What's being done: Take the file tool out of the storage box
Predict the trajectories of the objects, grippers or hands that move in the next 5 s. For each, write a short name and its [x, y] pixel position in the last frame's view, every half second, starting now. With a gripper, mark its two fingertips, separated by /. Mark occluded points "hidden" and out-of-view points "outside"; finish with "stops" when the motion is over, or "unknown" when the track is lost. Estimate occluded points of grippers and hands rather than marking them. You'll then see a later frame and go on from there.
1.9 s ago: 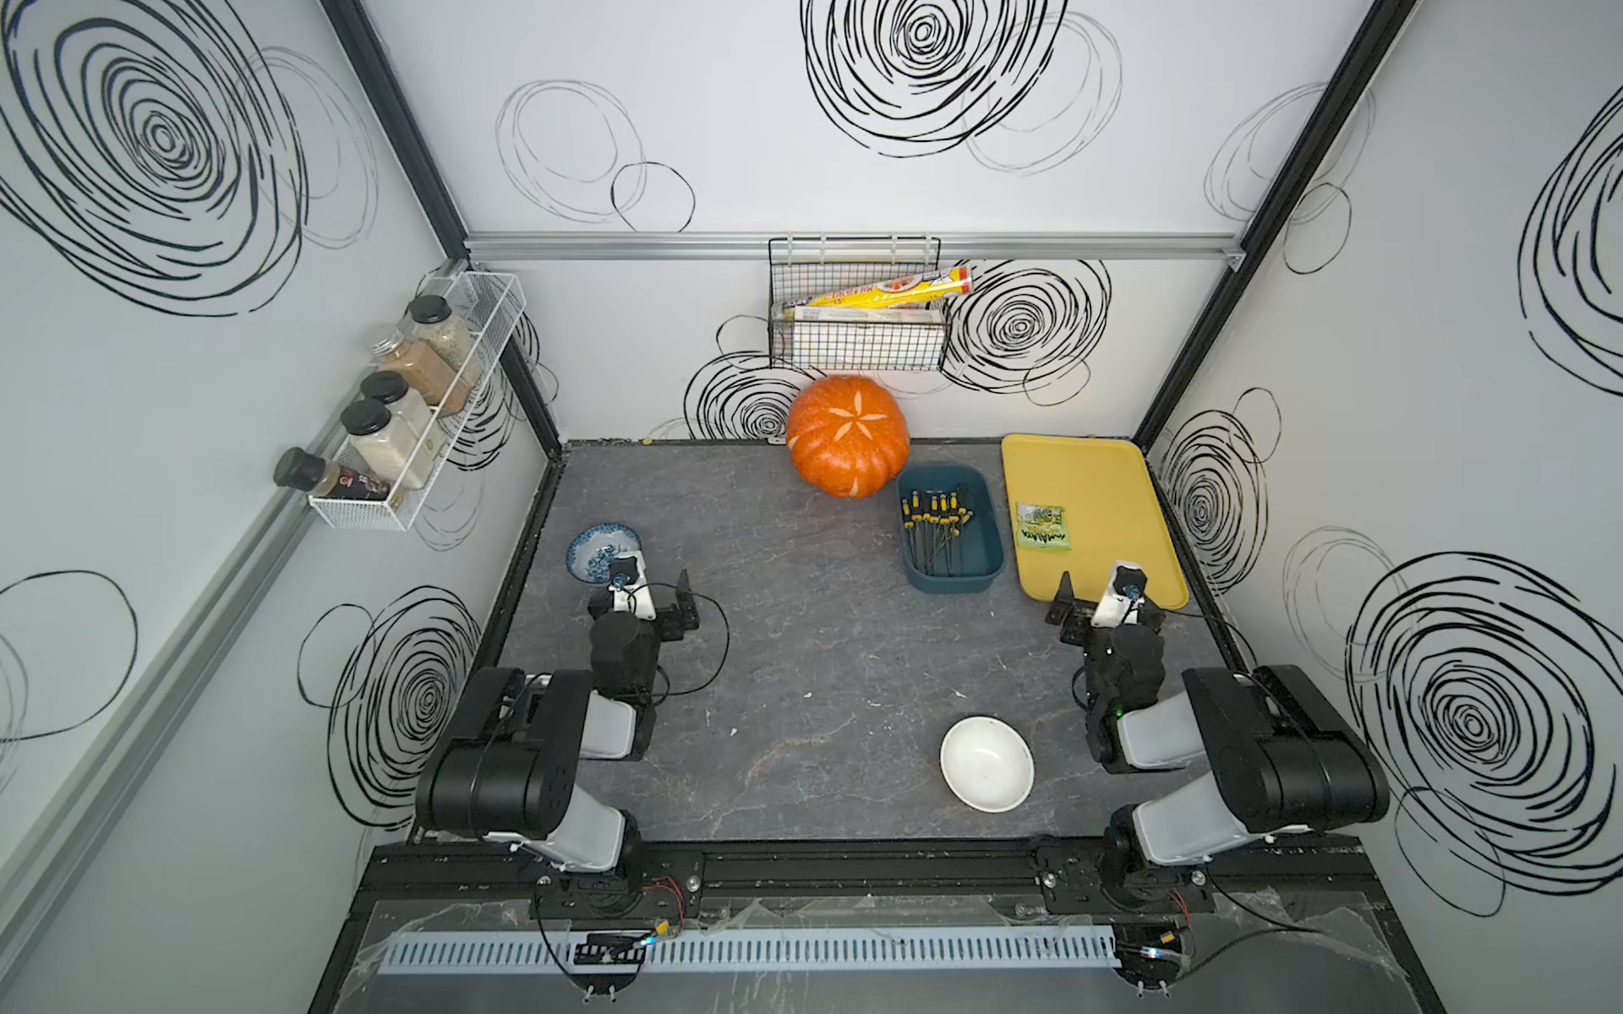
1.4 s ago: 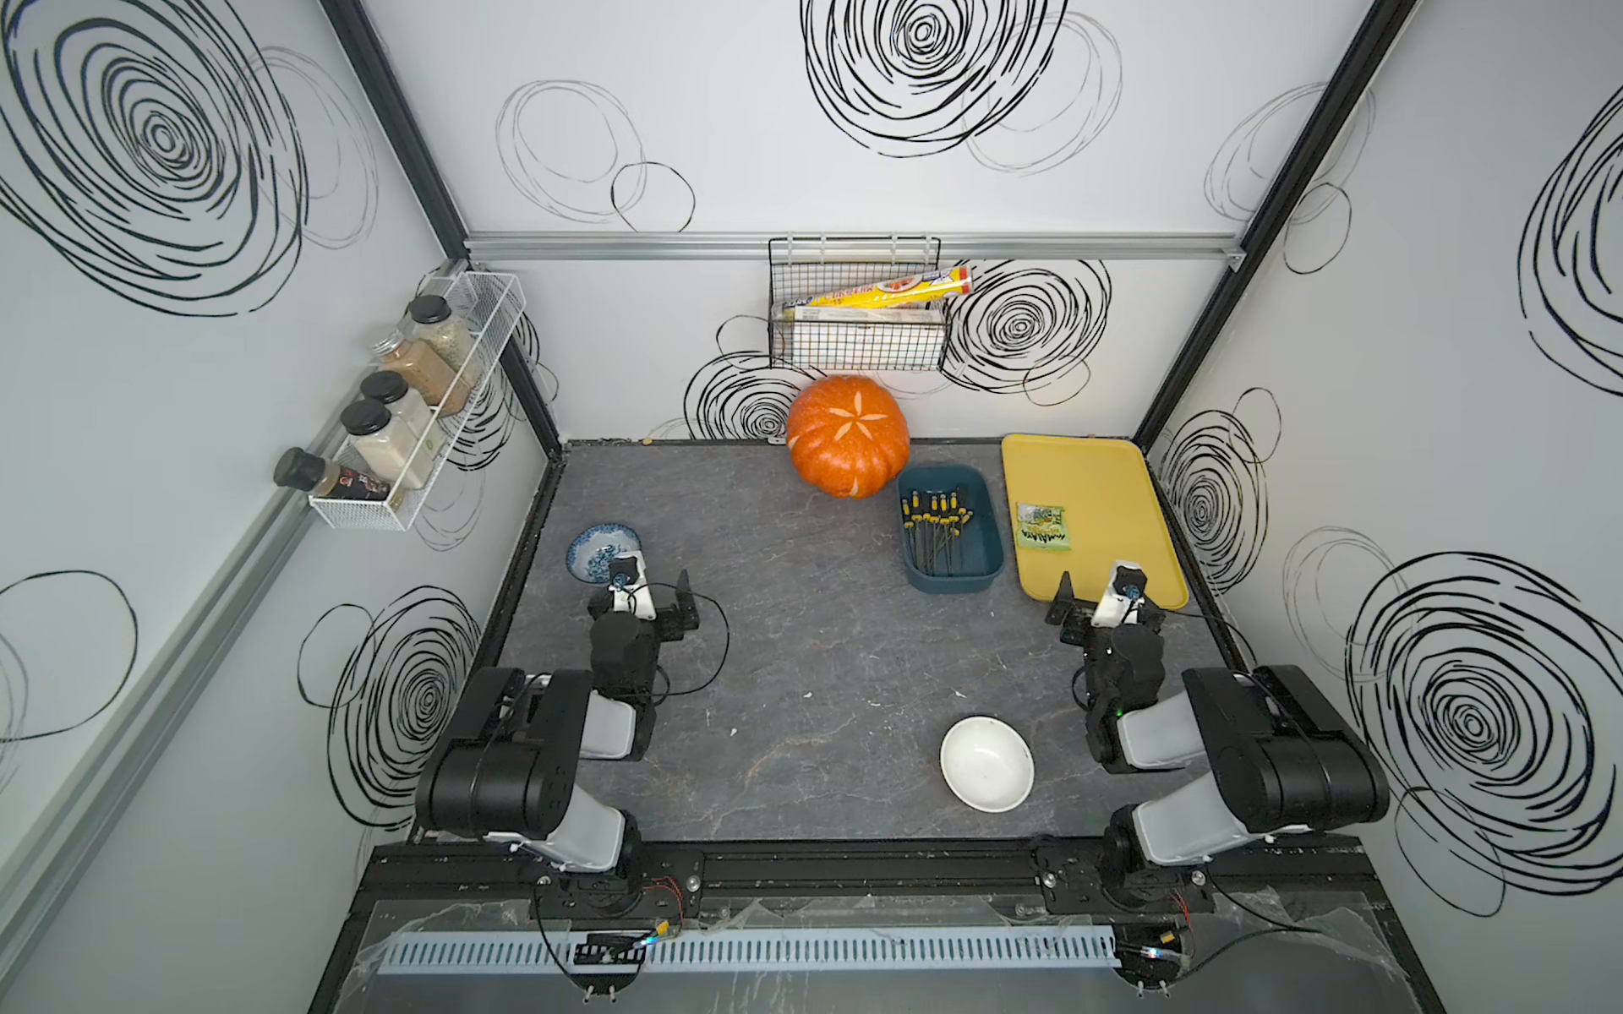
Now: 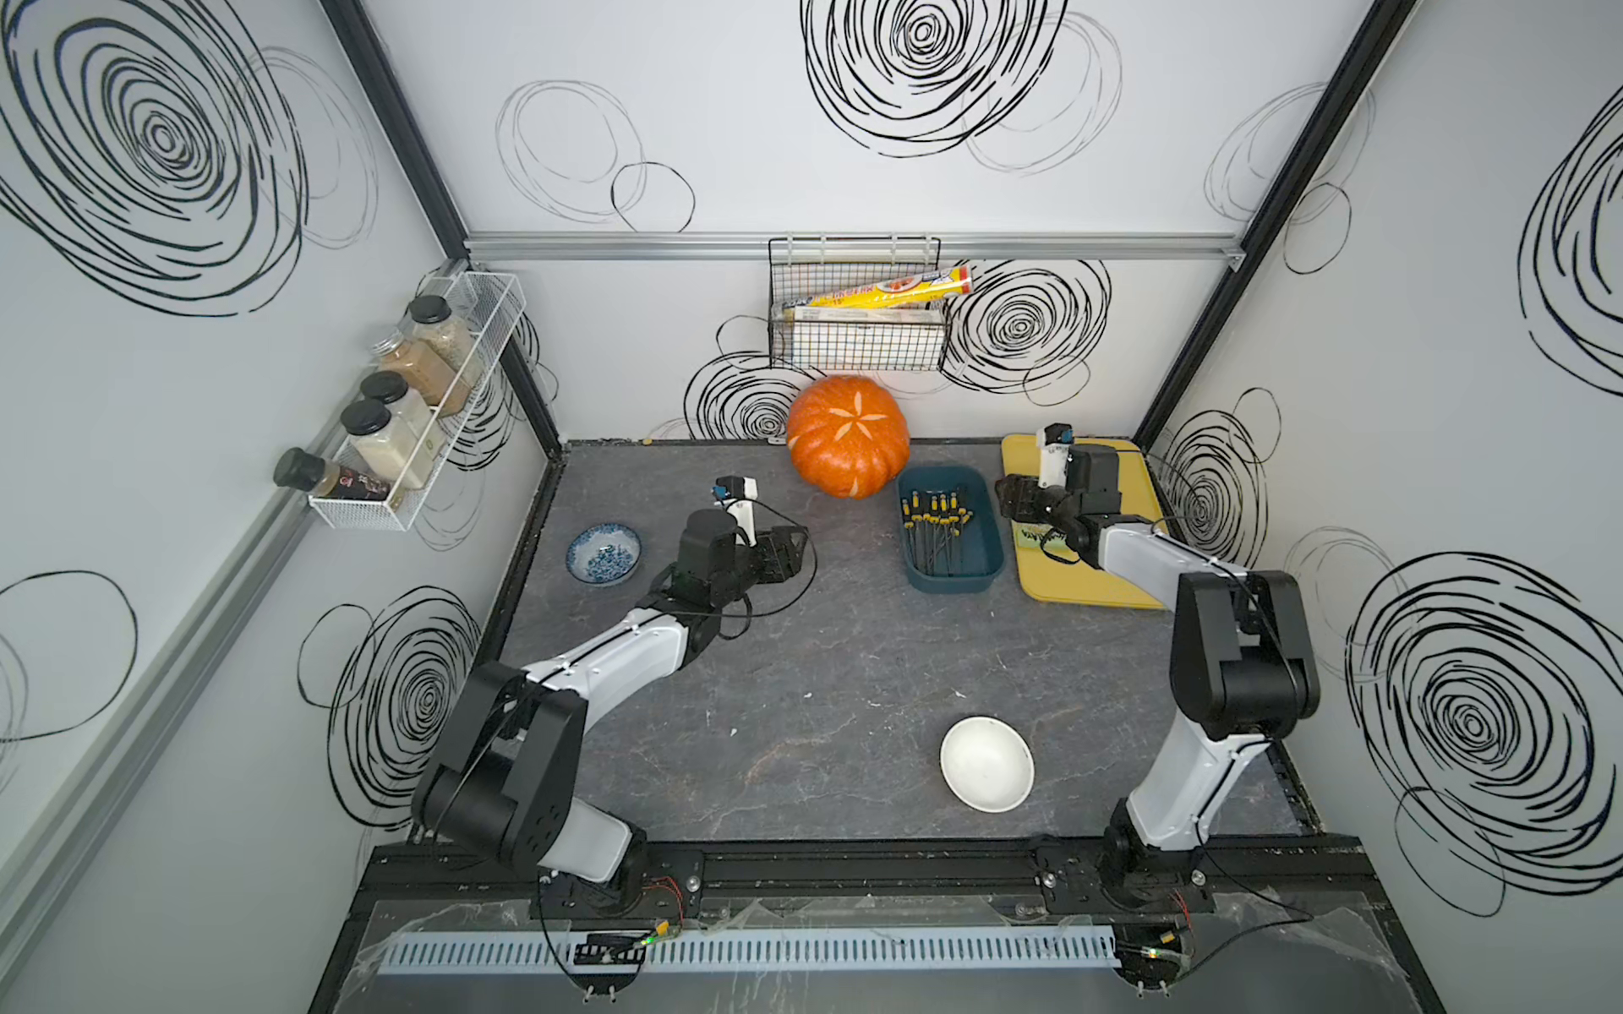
teal storage box: [948, 527] [948, 527] [948, 534] [940, 566] [912, 596] [883, 625] [866, 628] stops
file with black and yellow handle: [931, 535] [931, 535] [930, 541] [920, 574] [890, 603] [861, 633] [850, 630] stops
file with black and yellow handle: [943, 535] [943, 535] [942, 541] [933, 573] [904, 601] [875, 628] [865, 629] stops
file with yellow and black handle: [951, 535] [951, 535] [950, 541] [940, 571] [912, 598] [883, 626] [870, 628] stops
robot's left gripper: [774, 536]/[806, 532] [783, 543]/[813, 538] [785, 544]/[810, 539] [805, 581]/[825, 577] [810, 623]/[822, 621] [799, 621]/[822, 617] [810, 607]/[818, 605] [805, 600]/[819, 596] [772, 581]/[804, 574] [775, 616]/[794, 609] [780, 615]/[797, 610]
robot's right gripper: [997, 484]/[1032, 487] [980, 502]/[999, 503] [988, 511]/[992, 511] [978, 554]/[982, 555] [938, 596]/[942, 596] [917, 603]/[920, 603] [906, 604]/[915, 604] [900, 611]/[914, 611] [898, 577]/[919, 575] [839, 600]/[857, 597] [819, 589]/[840, 585]

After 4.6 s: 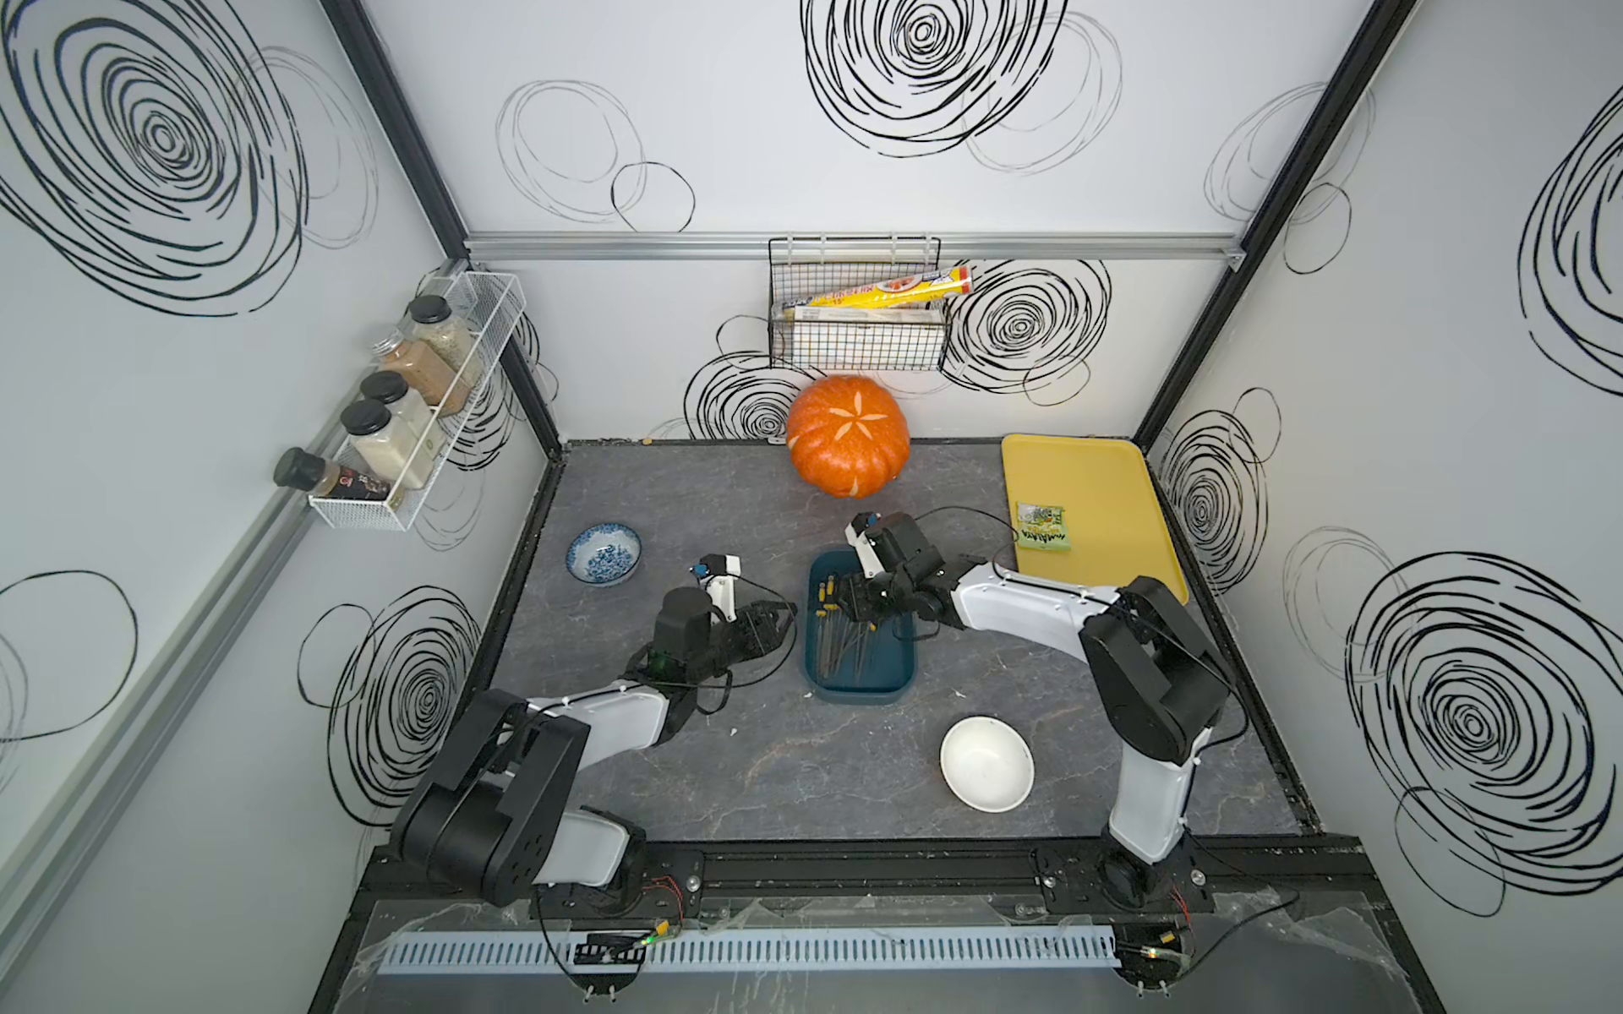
file with black and yellow handle: [847, 626] [847, 626] [846, 626] [844, 626] [844, 618] [845, 587] [845, 572] [843, 580] [833, 590] [804, 607] [776, 624]
robot's left gripper: [777, 615]/[796, 609] [782, 618]/[799, 612] [785, 619]/[802, 615] [784, 620]/[801, 616] [783, 612]/[801, 608] [790, 612]/[809, 611] [839, 626]/[853, 636] [844, 620]/[855, 626] [854, 621]/[858, 623] [826, 621]/[829, 621] [766, 661]/[770, 661]
robot's right gripper: [835, 599]/[855, 595] [820, 592]/[841, 588] [818, 594]/[839, 590] [827, 589]/[837, 587] [830, 587]/[838, 586] [829, 549]/[837, 548] [837, 531]/[843, 529] [838, 550]/[844, 549] [839, 555]/[845, 554] [836, 559]/[864, 552] [857, 585]/[893, 572]

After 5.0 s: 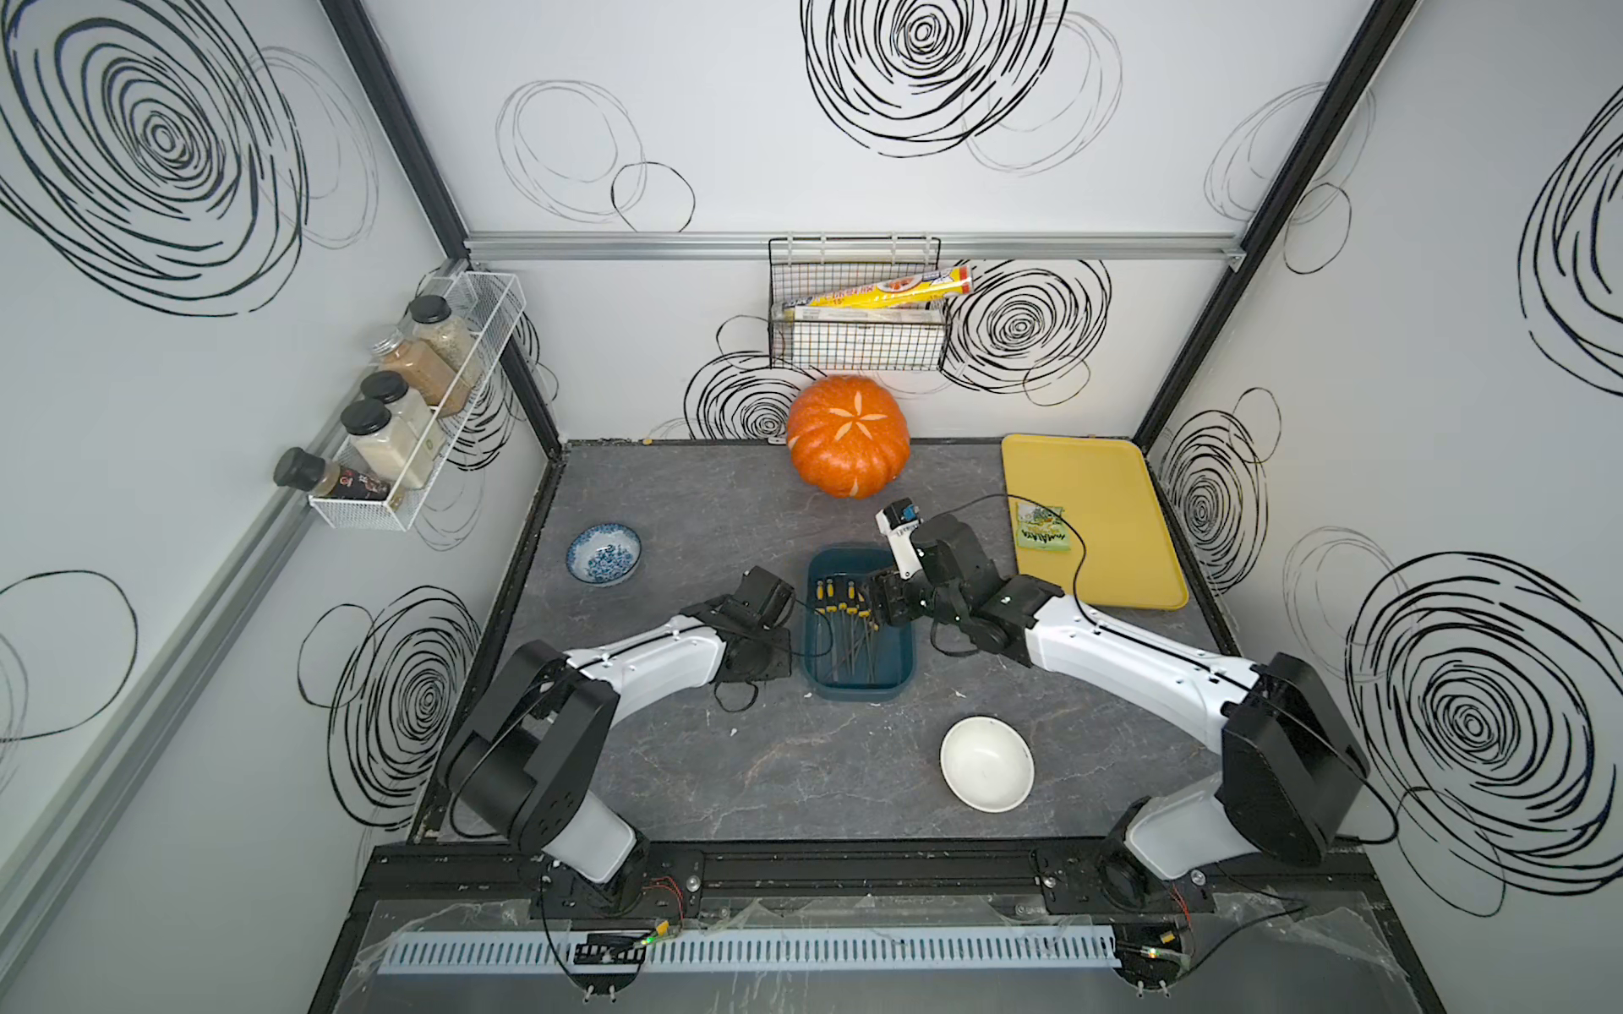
file with black and yellow handle: [862, 626] [862, 626] [862, 626] [862, 626] [862, 626] [862, 626] [862, 626] [864, 626] [867, 624] [857, 583] [862, 586]
robot's left gripper: [766, 661]/[770, 661] [764, 657]/[768, 657] [766, 653]/[770, 653] [764, 650]/[773, 650] [768, 649]/[772, 649] [754, 642]/[779, 640] [763, 626]/[782, 623] [784, 615]/[800, 612] [788, 613]/[805, 609] [802, 618]/[822, 621] [853, 644]/[868, 653]
robot's right gripper: [857, 585]/[893, 572] [860, 596]/[895, 583] [863, 599]/[897, 586] [866, 603]/[900, 590] [866, 606]/[899, 593] [854, 598]/[876, 591] [855, 593]/[870, 588] [848, 594]/[866, 589] [851, 592]/[860, 589] [843, 542]/[851, 540] [857, 536]/[864, 534]

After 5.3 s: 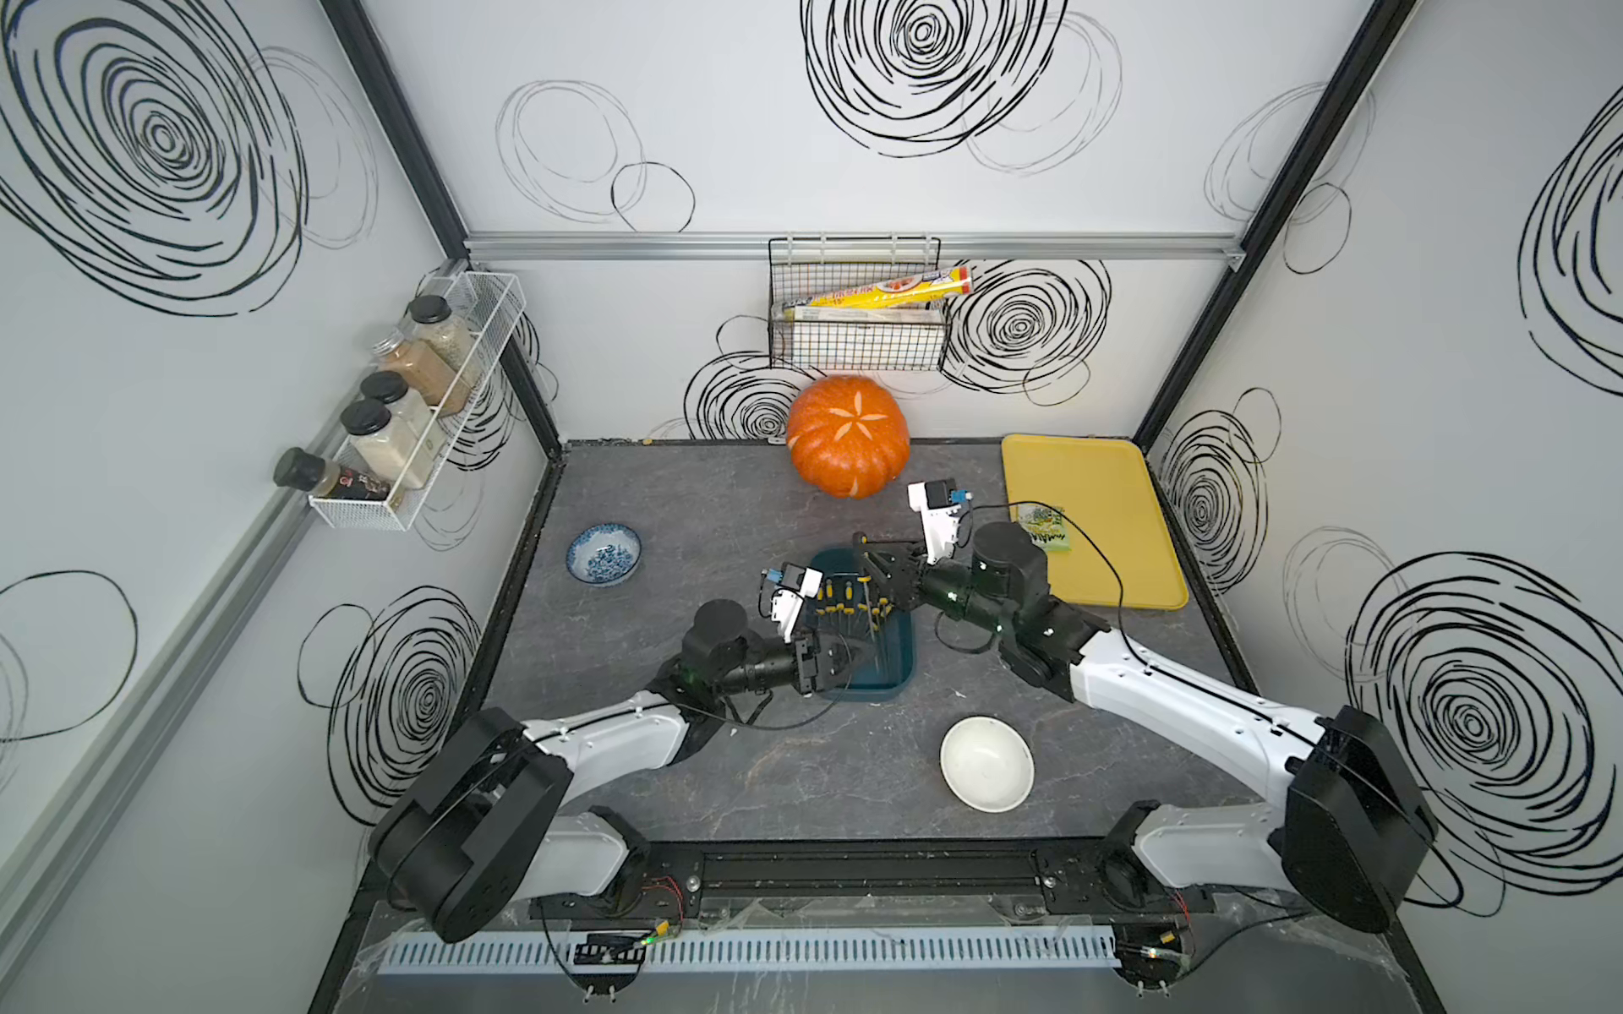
file with black and yellow handle: [865, 588] [852, 578] [832, 564] [784, 593] [755, 618] stops
robot's left gripper: [862, 644]/[876, 651] [879, 649]/[881, 650] [864, 641]/[867, 642] [761, 659]/[766, 659] [748, 657]/[752, 657] [750, 655]/[754, 656] [750, 656]/[754, 657] [745, 663]/[750, 663] [743, 663]/[753, 665] [732, 656]/[761, 660] [744, 622]/[791, 613]
robot's right gripper: [856, 549]/[862, 548] [855, 547]/[861, 545] [844, 559]/[880, 548] [863, 573]/[910, 555] [863, 589]/[910, 569] [861, 590]/[908, 571] [861, 590]/[908, 571] [859, 592]/[905, 572] [859, 593]/[905, 573] [857, 599]/[899, 581] [855, 598]/[878, 590]

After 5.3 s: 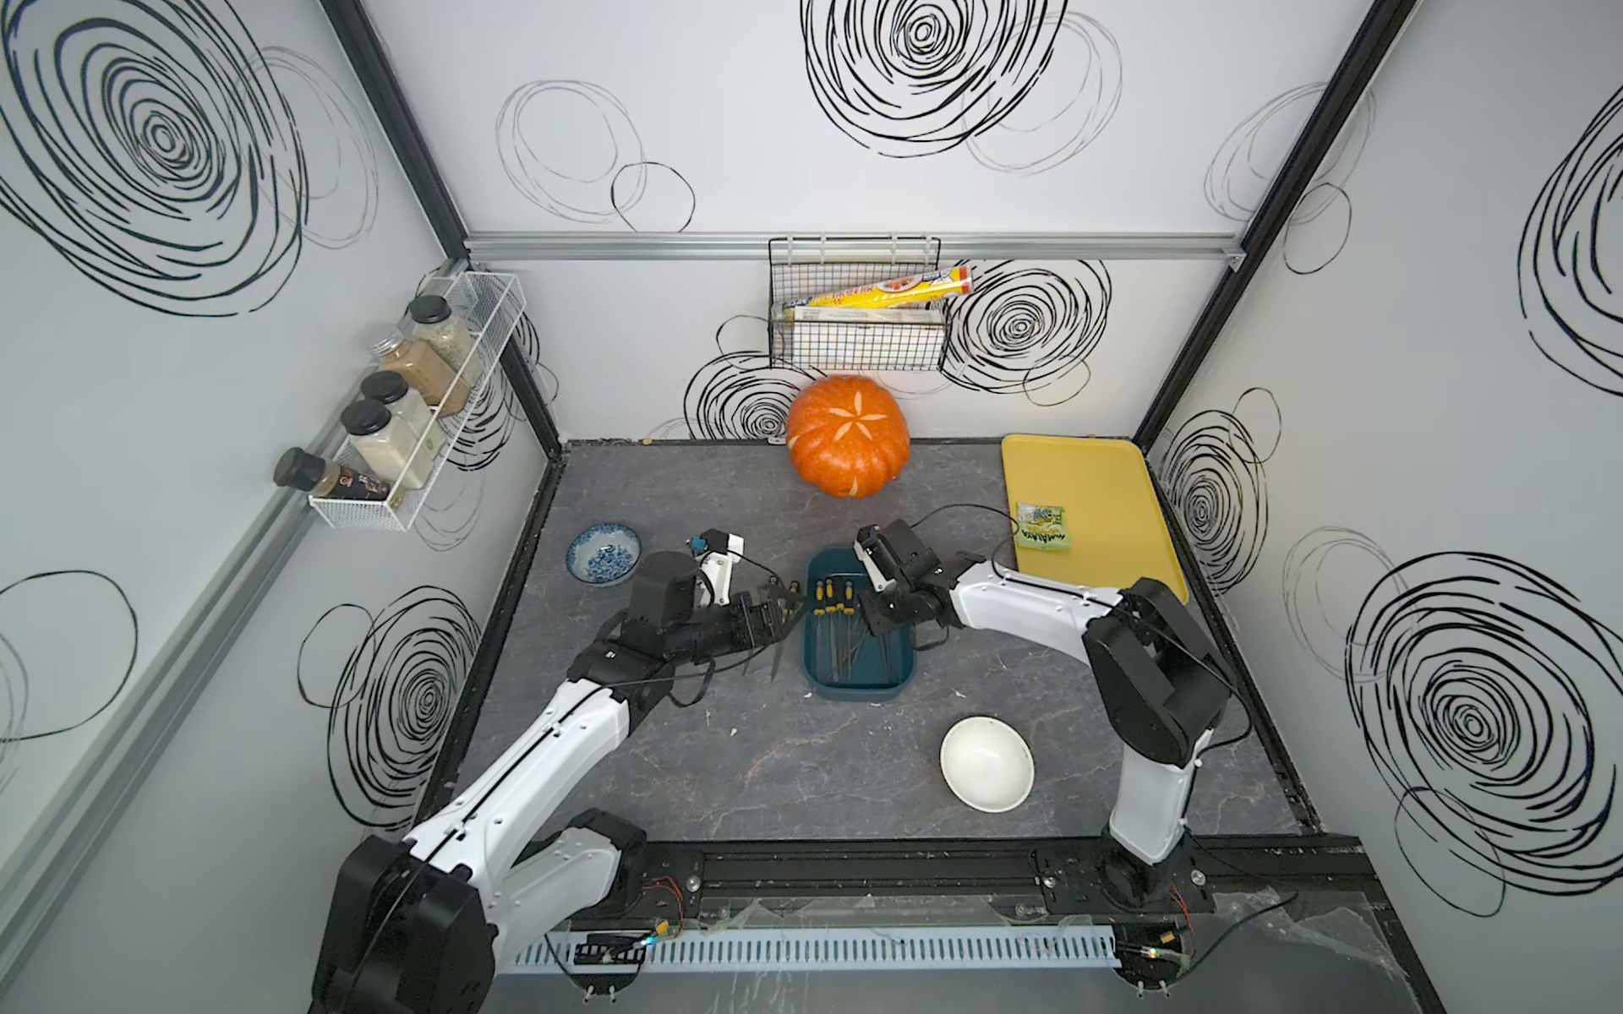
file with yellow and black handle: [865, 626] [868, 626] [872, 626] [874, 620] [871, 592] [864, 586] [858, 589] [852, 592] [847, 596] [840, 591] [791, 605]
robot's left gripper: [768, 614]/[807, 603] [770, 621]/[791, 601] [761, 606]/[782, 593] [766, 617]/[787, 606] [772, 618]/[791, 611] [832, 641]/[859, 646] [844, 640]/[861, 649] [855, 651]/[865, 655] [864, 657]/[867, 658] [855, 653]/[858, 654] [767, 633]/[773, 632]
robot's right gripper: [863, 613]/[885, 605] [861, 606]/[883, 598] [864, 603]/[878, 598] [867, 603]/[874, 600] [851, 562]/[858, 560] [849, 566]/[853, 564] [837, 576]/[839, 574] [833, 574]/[835, 573] [835, 574]/[837, 572] [832, 582]/[844, 575] [860, 564]/[886, 550]

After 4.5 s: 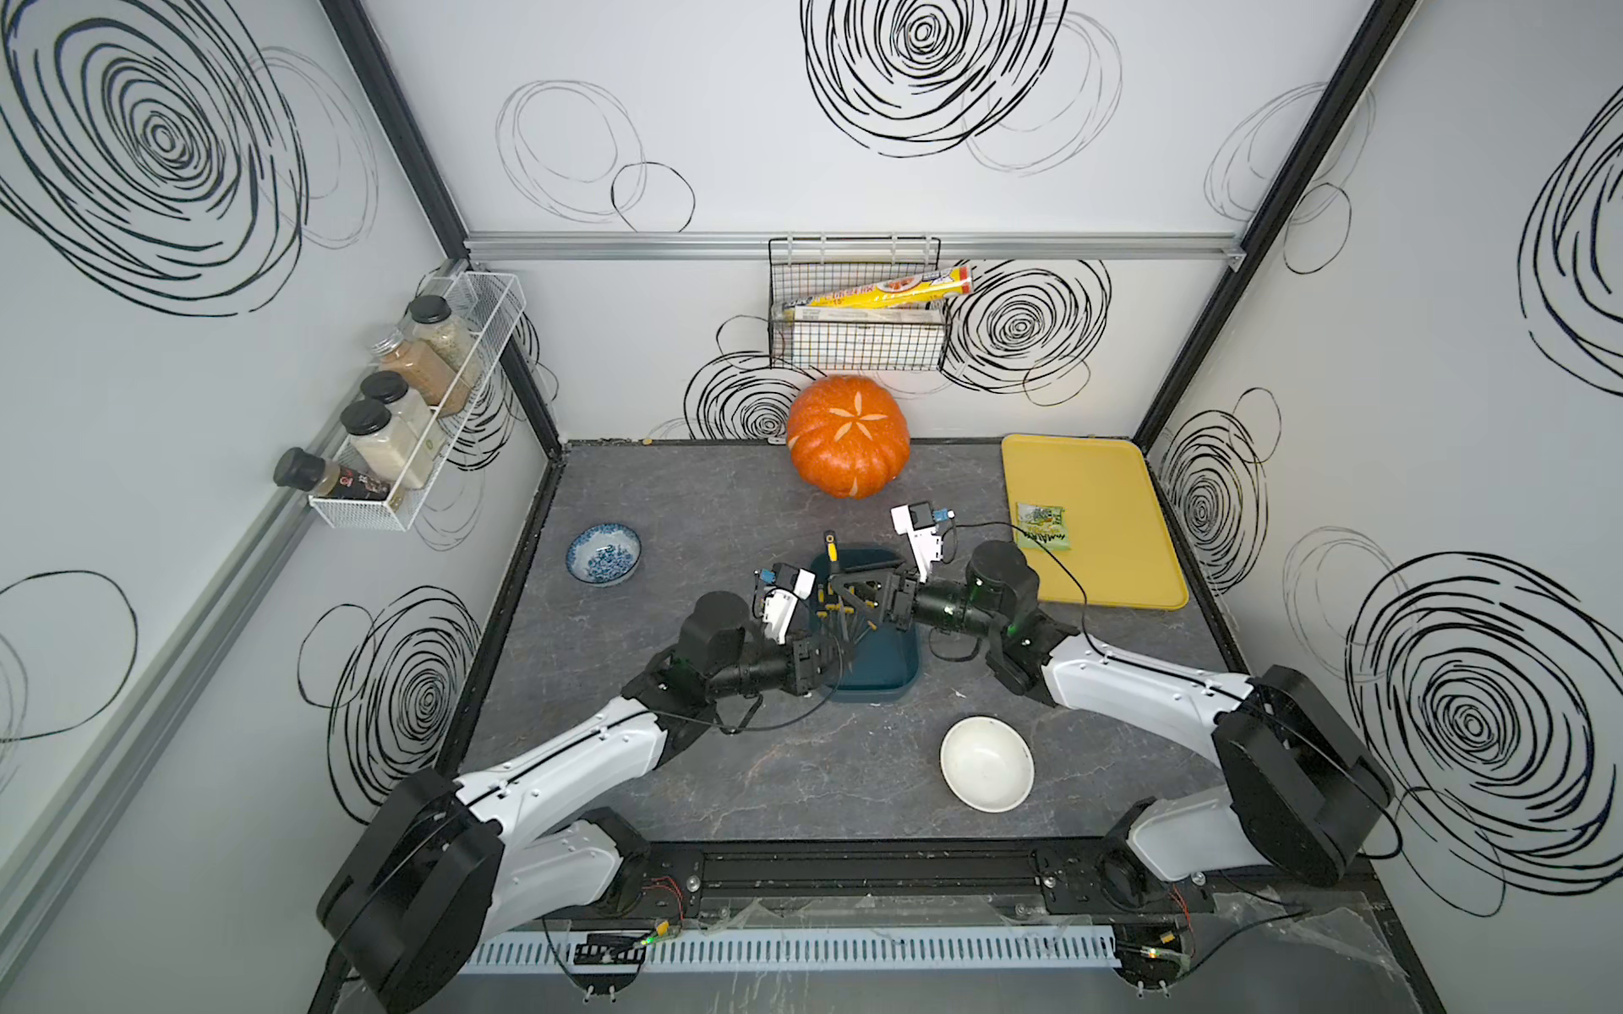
file with yellow and black handle: [839, 591] [787, 606] [735, 622] stops
robot's left gripper: [851, 648]/[855, 649] [762, 636]/[768, 636] [714, 662]/[720, 663] [716, 663]/[721, 665] [717, 662]/[723, 664] [717, 662]/[723, 664] [711, 661]/[727, 664] [712, 628]/[752, 631] [757, 606]/[786, 592] stops
robot's right gripper: [832, 582]/[844, 575] [862, 565]/[889, 550] [870, 574]/[899, 559] [871, 572]/[901, 557] [872, 575]/[902, 560] [869, 582]/[898, 567] [865, 586]/[895, 572] [863, 592]/[888, 582] stops

